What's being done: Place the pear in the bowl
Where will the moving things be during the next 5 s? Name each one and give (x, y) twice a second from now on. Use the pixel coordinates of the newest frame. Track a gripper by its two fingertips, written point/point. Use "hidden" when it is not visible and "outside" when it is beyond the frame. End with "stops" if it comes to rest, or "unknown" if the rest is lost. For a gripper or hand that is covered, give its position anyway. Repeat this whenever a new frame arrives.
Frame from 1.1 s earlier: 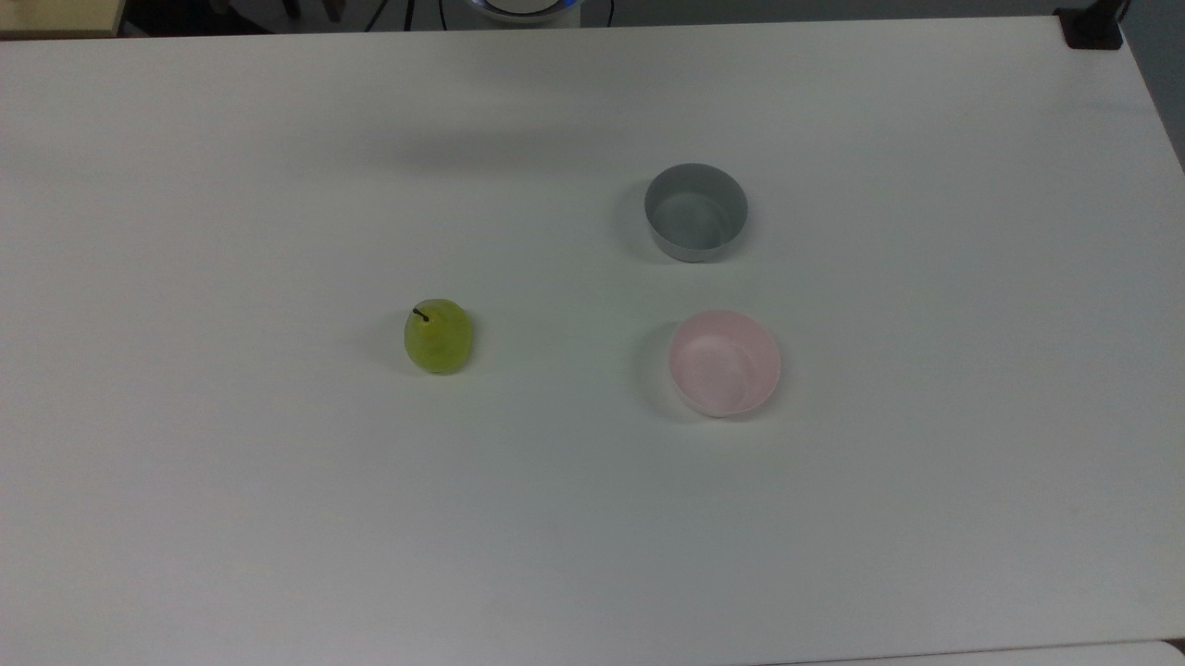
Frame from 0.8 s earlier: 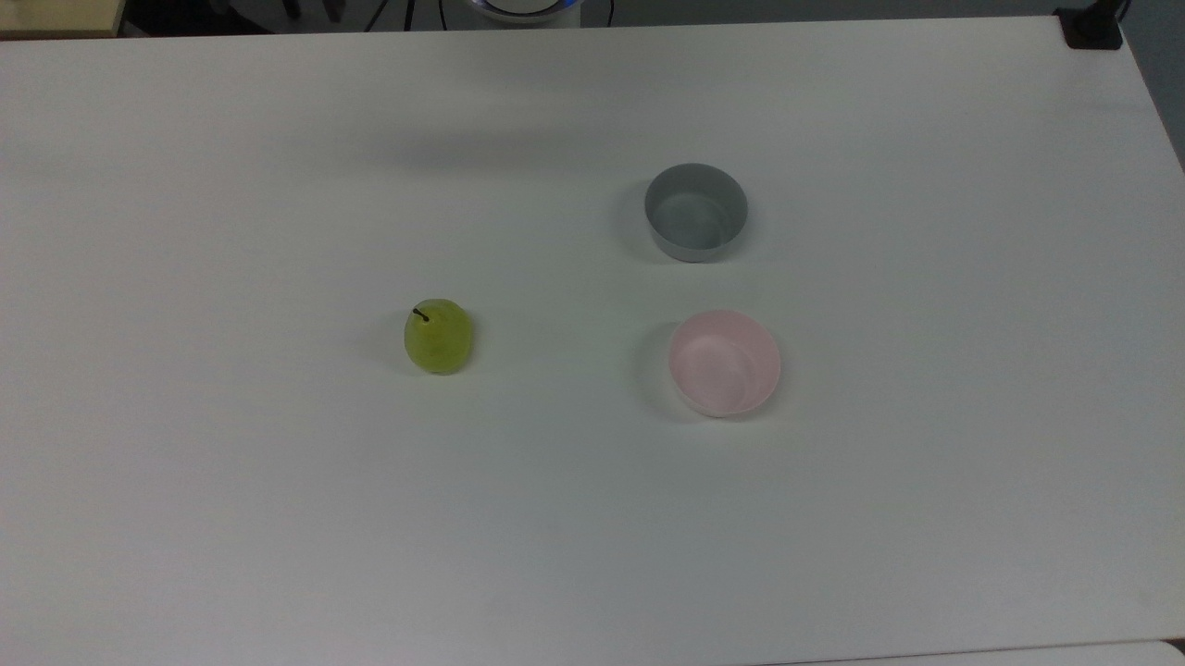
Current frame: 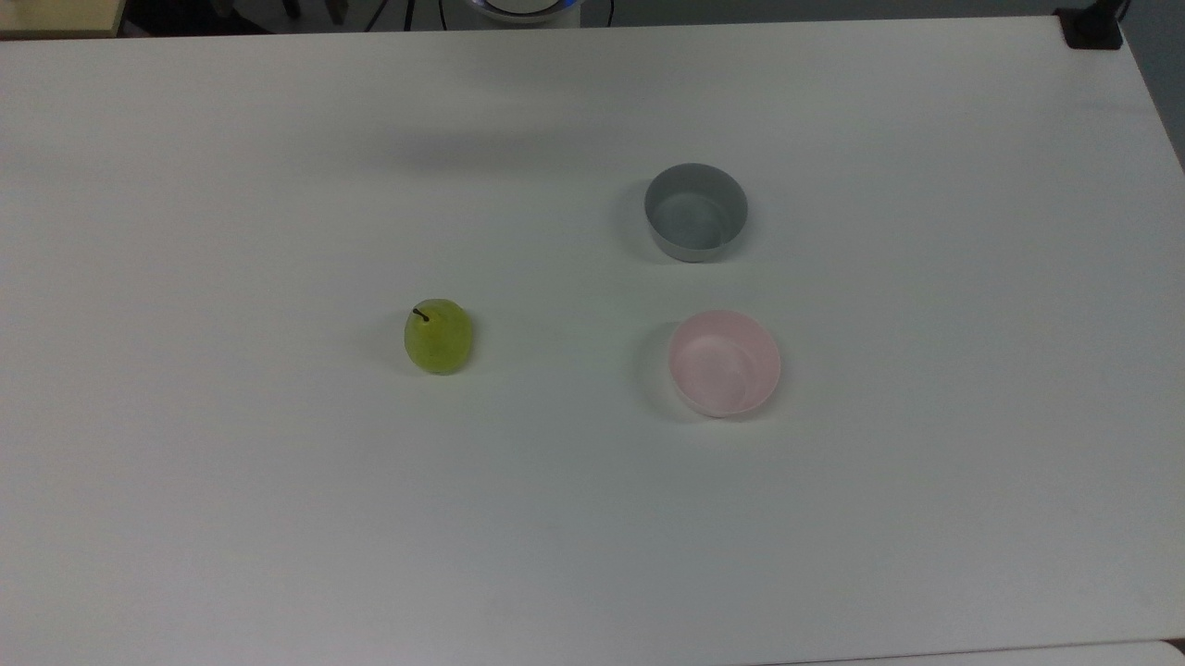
green pear: (439, 337) (439, 337) (439, 337) (439, 337) (439, 337) (439, 337) (444, 337) (444, 334) (435, 320) (433, 294) (620, 296)
gripper: (234, 7)/(338, 17) (249, 13)/(353, 21) (279, 29)/(382, 35) (345, 115)/(446, 115) (361, 232)/(455, 234) (364, 303)/(450, 304) (401, 334)/(483, 331) (416, 338)/(481, 335) (379, 321)/(448, 322) (390, 297)/(468, 297) (582, 300)/(655, 297)

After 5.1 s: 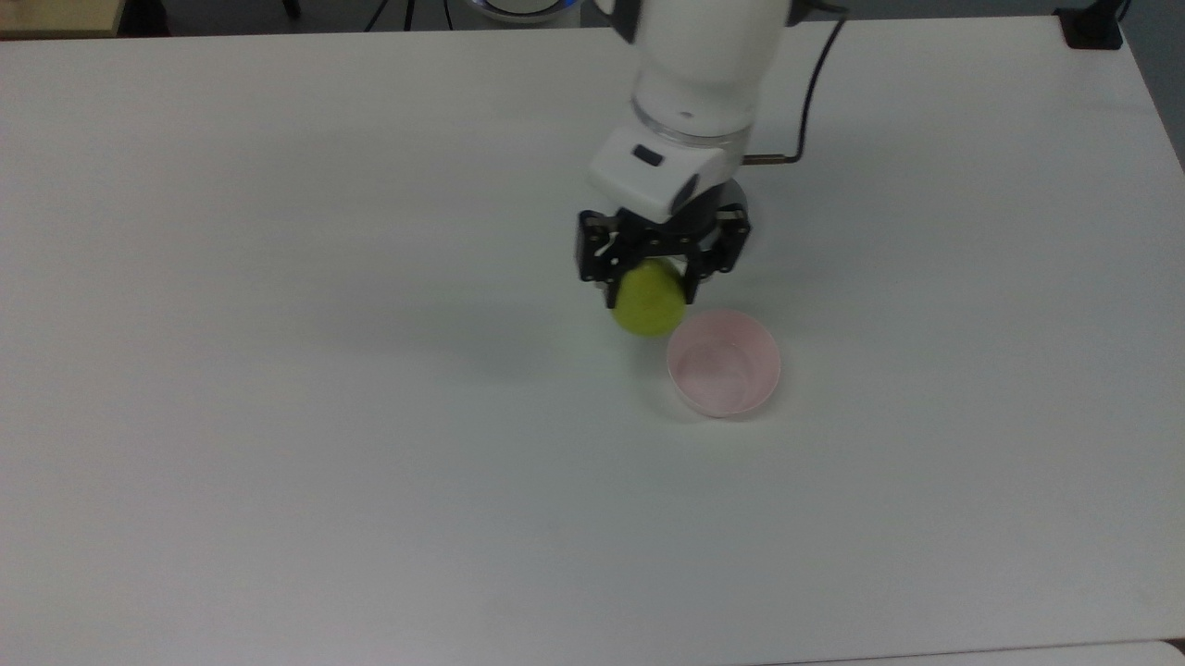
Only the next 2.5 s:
green pear: (648, 296) (736, 329) (739, 350) (714, 357) stops
gripper: (611, 301)/(682, 298) (704, 339)/(768, 331) (711, 358)/(770, 349) (700, 357)/(777, 346) (660, 313)/(752, 308) (499, 204)/(602, 216)

